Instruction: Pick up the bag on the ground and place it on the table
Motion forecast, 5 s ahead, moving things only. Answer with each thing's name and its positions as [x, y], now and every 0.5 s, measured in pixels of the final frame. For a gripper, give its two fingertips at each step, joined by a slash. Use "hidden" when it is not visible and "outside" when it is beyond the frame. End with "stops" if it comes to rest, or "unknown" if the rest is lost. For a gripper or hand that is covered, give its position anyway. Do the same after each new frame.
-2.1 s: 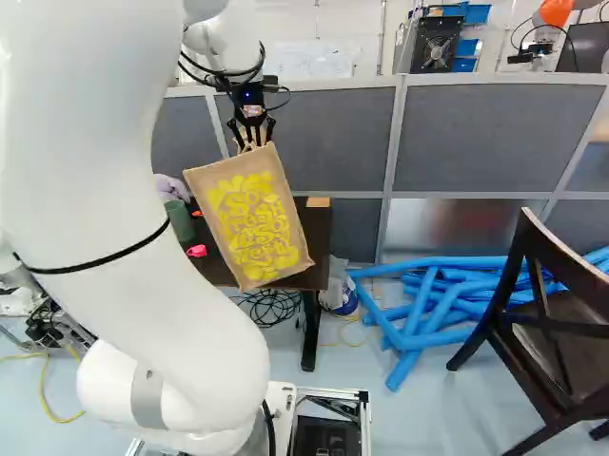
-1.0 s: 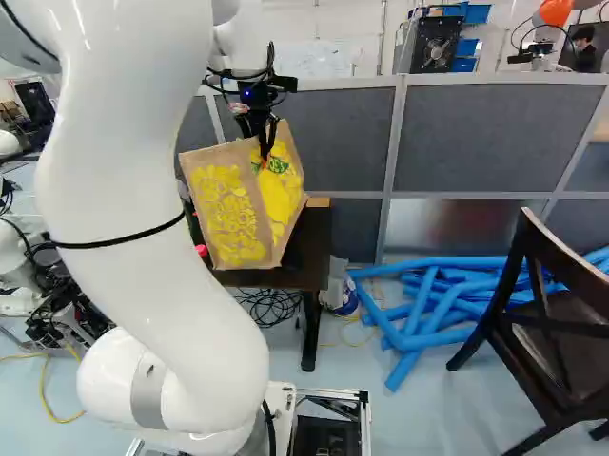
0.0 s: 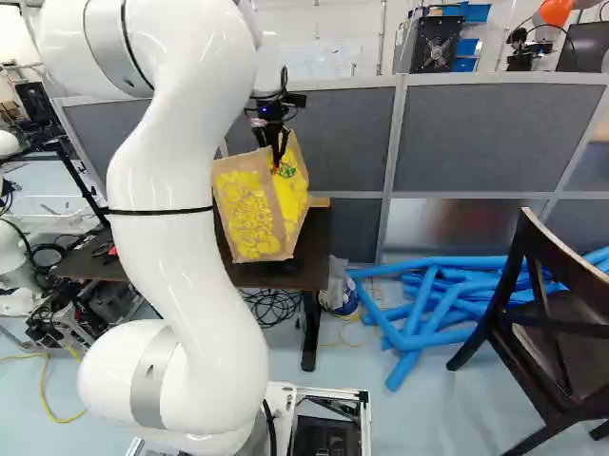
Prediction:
burlap tote bag with yellow print: [260, 198] [265, 207] [269, 215] [269, 219] stops
robot's right gripper: [277, 174]/[278, 174] [279, 184]/[281, 184] [281, 192]/[283, 192] [281, 194]/[284, 194] [270, 189]/[295, 193] [266, 185]/[299, 191] [263, 178]/[298, 183] [259, 171]/[295, 176] [254, 163]/[293, 168] stops

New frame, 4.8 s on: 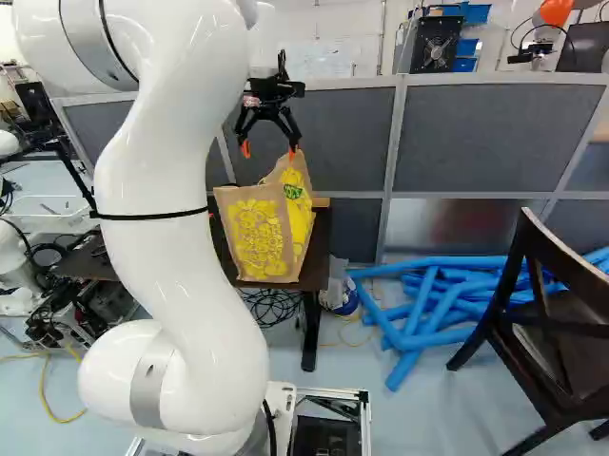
burlap tote bag with yellow print: [267, 223] [269, 220] [271, 214] [275, 205] [279, 198] [282, 192] [286, 186] [289, 180] stops

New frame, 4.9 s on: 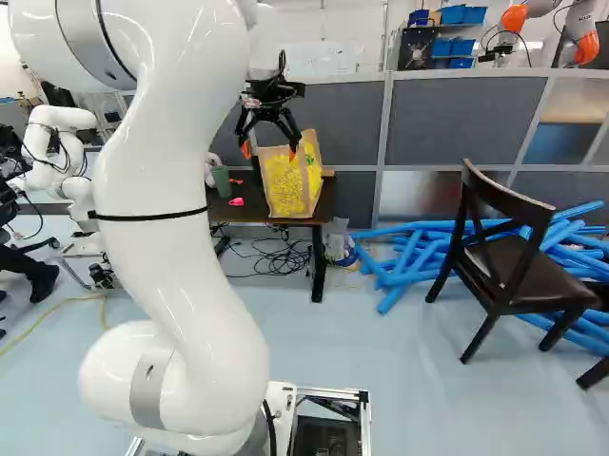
robot's right gripper: [253, 160]/[292, 165] [255, 163]/[294, 168] [259, 168]/[297, 173] [263, 174]/[300, 179] [267, 182]/[304, 187] [270, 190]/[307, 194] [270, 198]/[308, 201] [269, 204]/[308, 206] [266, 209]/[307, 211] [264, 213]/[306, 215] [263, 215]/[305, 216]

